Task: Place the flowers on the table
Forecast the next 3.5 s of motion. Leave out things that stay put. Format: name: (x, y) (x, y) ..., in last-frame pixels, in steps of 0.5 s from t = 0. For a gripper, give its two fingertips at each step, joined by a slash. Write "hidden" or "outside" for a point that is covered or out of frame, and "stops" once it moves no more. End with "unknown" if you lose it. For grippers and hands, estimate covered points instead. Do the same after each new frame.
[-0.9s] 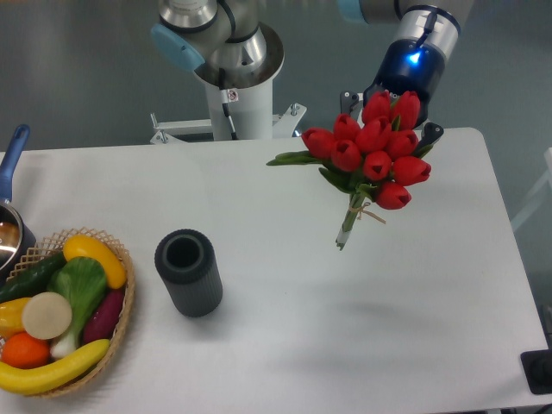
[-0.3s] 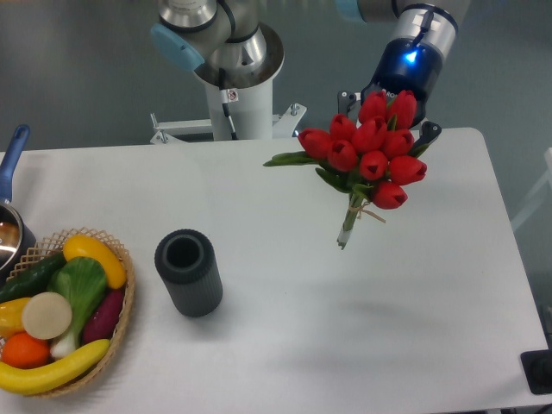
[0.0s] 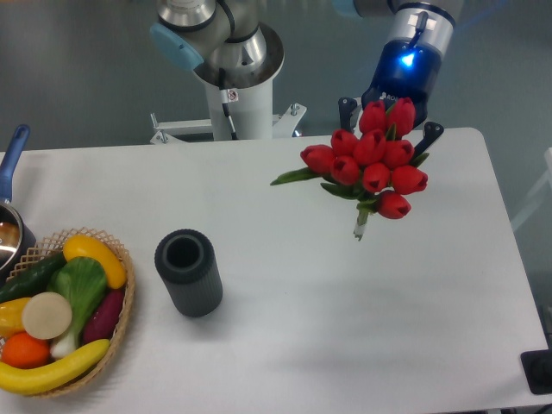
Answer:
bouquet of red tulips: (366, 164) (342, 204) (336, 239) (331, 259) (327, 277) (329, 285) stops
gripper: (377, 188)/(351, 179) (362, 214)/(338, 208) (358, 231)/(339, 224) (351, 255)/(335, 246) (344, 271)/(328, 262) (374, 280)/(333, 256) (428, 229)/(379, 211) (453, 159)/(413, 134)

